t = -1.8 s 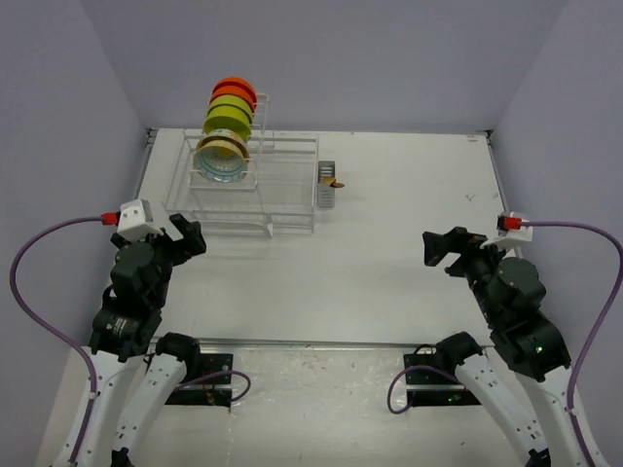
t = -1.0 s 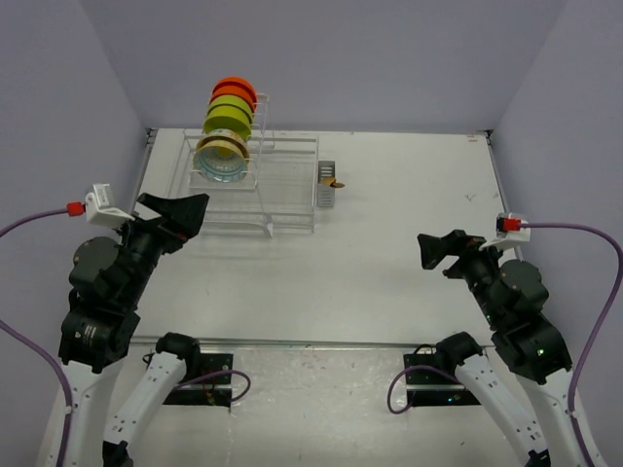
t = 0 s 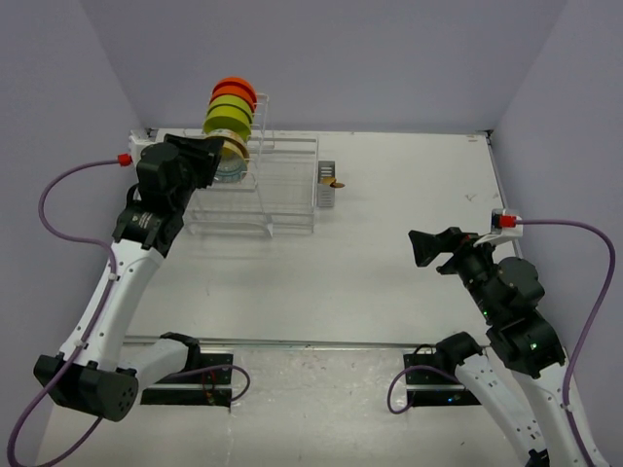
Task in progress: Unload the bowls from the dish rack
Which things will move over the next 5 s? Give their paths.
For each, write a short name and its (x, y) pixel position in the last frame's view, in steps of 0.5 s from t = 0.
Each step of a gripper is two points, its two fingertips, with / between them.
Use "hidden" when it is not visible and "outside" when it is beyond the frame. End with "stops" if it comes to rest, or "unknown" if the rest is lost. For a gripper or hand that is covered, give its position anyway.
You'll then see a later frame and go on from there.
blue and yellow patterned bowl: (221, 160) (221, 160) (220, 157) (218, 154) (214, 152) (214, 155) (252, 175) (322, 228) (361, 247) (374, 246) (391, 208)
robot's left gripper: (218, 153)/(221, 140) (220, 146)/(221, 142) (221, 142)/(221, 142) (221, 142)/(221, 142) (213, 143)/(213, 143) (215, 152)/(215, 152) (247, 170)/(247, 170) (335, 247)/(335, 247) (371, 278)/(371, 278) (375, 272)/(376, 275) (317, 219)/(350, 246)
robot's right gripper: (411, 230)/(443, 231) (412, 229)/(444, 230) (412, 228)/(444, 229) (413, 228)/(445, 229) (414, 228)/(446, 229) (410, 226)/(443, 228) (402, 216)/(434, 215) (391, 207)/(426, 205) (373, 233)/(402, 229) (388, 245)/(389, 245) (423, 204)/(423, 204)

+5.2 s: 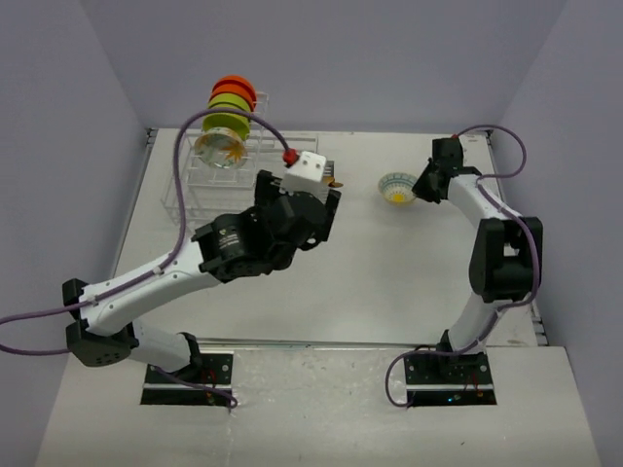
blue and yellow patterned bowl: (398, 189) (393, 175) (390, 169) stops
white bowl with orange flower: (221, 147) (221, 147) (221, 147) (221, 147) (221, 147) (220, 146) (219, 141) (219, 125) (370, 163) (387, 227) (390, 242)
robot's left gripper: (279, 196)/(323, 209) (208, 185)/(255, 180) (193, 153)/(233, 135) (212, 152)/(229, 122) (219, 142)/(227, 121) (218, 131)/(220, 127) (223, 133)/(223, 133) (219, 119)/(219, 119) (382, 184)/(382, 184) (366, 266)/(366, 266) (364, 272)/(364, 272)
robot's right gripper: (418, 194)/(418, 194) (407, 169)/(412, 173) (410, 159)/(436, 178) (400, 204)/(420, 212) (401, 226)/(421, 230) (405, 228)/(426, 230) (406, 226)/(428, 228) (406, 220)/(428, 222) (420, 186)/(448, 193) (379, 217)/(410, 218) (386, 239)/(386, 239)

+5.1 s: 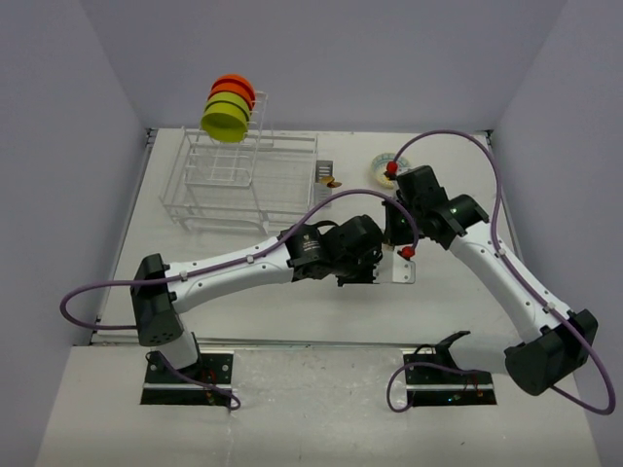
white bowl with orange flower: (390, 242) (387, 210) (403, 168) (397, 153) (390, 164) stops
robot's left gripper: (363, 270)/(363, 272) (333, 224)/(346, 263) (229, 214)/(270, 231) (220, 230)/(260, 246) (205, 220)/(245, 229) (204, 216)/(245, 221) (220, 141)/(258, 129) (216, 122)/(230, 95) (227, 119)/(233, 98) (217, 112)/(219, 105) (222, 108)/(222, 107)
robot's right gripper: (386, 239)/(387, 239) (409, 202)/(410, 202) (422, 173)/(422, 173) (414, 161)/(414, 161) (406, 162)/(410, 166) (400, 148)/(414, 160) (420, 139)/(445, 159) (410, 197)/(434, 208) (418, 206)/(443, 216) stops

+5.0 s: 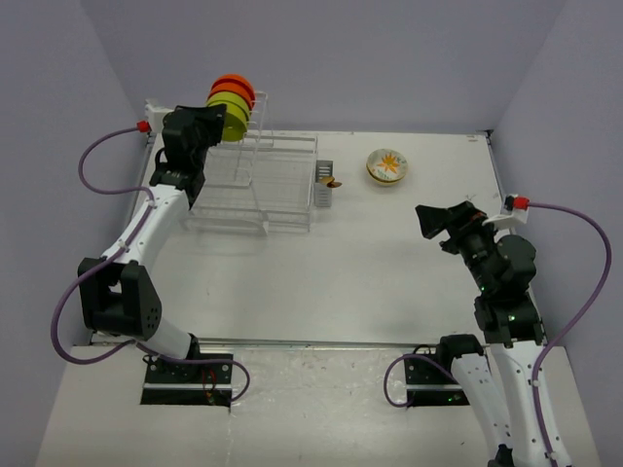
lime green bowl: (225, 122) (222, 123) (218, 125) (213, 121) (238, 101) (285, 152) (323, 218) (339, 248) (338, 240) (369, 222) (433, 200)
robot's left gripper: (222, 108)/(222, 106) (221, 115)/(221, 114) (215, 116)/(215, 116) (208, 111)/(208, 111) (241, 93)/(241, 93) (325, 190)/(325, 191) (347, 265)/(347, 265) (343, 267)/(343, 267) (338, 259)/(341, 264) (291, 215)/(322, 241) (231, 233)/(268, 245)
robot's right gripper: (419, 206)/(444, 217) (422, 206)/(447, 216) (424, 205)/(449, 216) (424, 205)/(449, 216) (418, 203)/(444, 212) (388, 189)/(415, 191) (346, 223)/(371, 218) (351, 240)/(363, 237) (345, 235)/(345, 235) (390, 222)/(391, 222) (447, 215)/(447, 215)

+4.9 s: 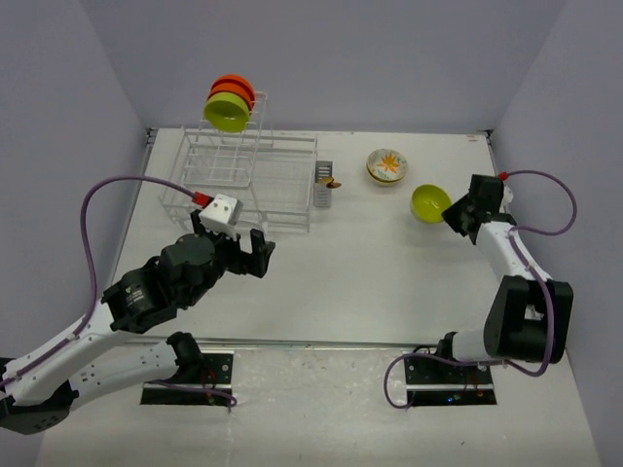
lime green bowl: (431, 203) (439, 186) (433, 189) stops
lime green bowl: (227, 112) (227, 112) (227, 112) (227, 112) (227, 112) (227, 112) (227, 112) (226, 112) (225, 109) (225, 102) (298, 113)
robot's left gripper: (236, 230)/(273, 243) (216, 227)/(256, 235) (210, 226)/(251, 229) (203, 185)/(241, 174) (212, 120)/(229, 92) (224, 120)/(232, 97) (227, 103)/(230, 96) (231, 98)/(231, 98) (229, 96)/(229, 96) (230, 92)/(230, 92) (309, 110)/(309, 110)
robot's right gripper: (445, 216)/(445, 217) (453, 196)/(453, 196) (450, 197)/(452, 199) (458, 164)/(474, 186) (423, 198)/(441, 215) (419, 197)/(437, 211) (420, 196)/(438, 209) (422, 196)/(440, 210) (423, 196)/(442, 210) (423, 196)/(442, 210) (418, 199)/(436, 210)

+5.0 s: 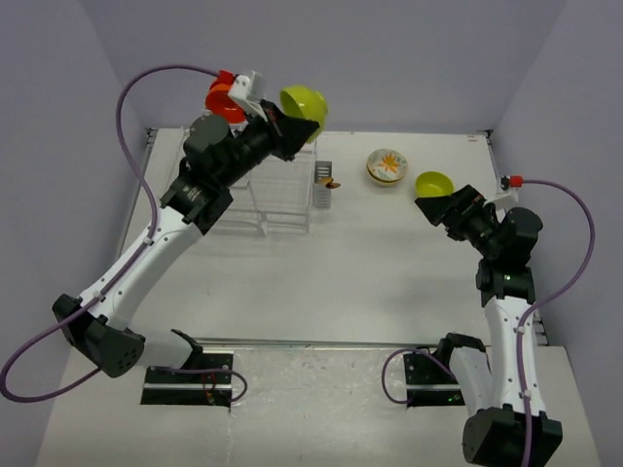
lime green bowl: (304, 114) (351, 254) (356, 285) (357, 279) (357, 240) (427, 187) (443, 169) (438, 178) (436, 181) (435, 183) (433, 185)
robot's left gripper: (315, 123)/(315, 123) (354, 275)/(354, 275) (355, 307)/(355, 307) (351, 305)/(351, 305) (331, 252)/(347, 286) (243, 236)/(282, 250) (186, 233)/(227, 232) (180, 224)/(217, 220) (190, 223)/(226, 221) stops
robot's right gripper: (418, 199)/(436, 210) (394, 203)/(420, 204) (363, 259)/(383, 254) (363, 277)/(365, 276) (370, 247)/(371, 247) (452, 197)/(452, 198) (453, 186)/(454, 187) (451, 192)/(452, 192) (450, 189)/(450, 190) (446, 192)/(449, 195) (442, 175)/(458, 189)

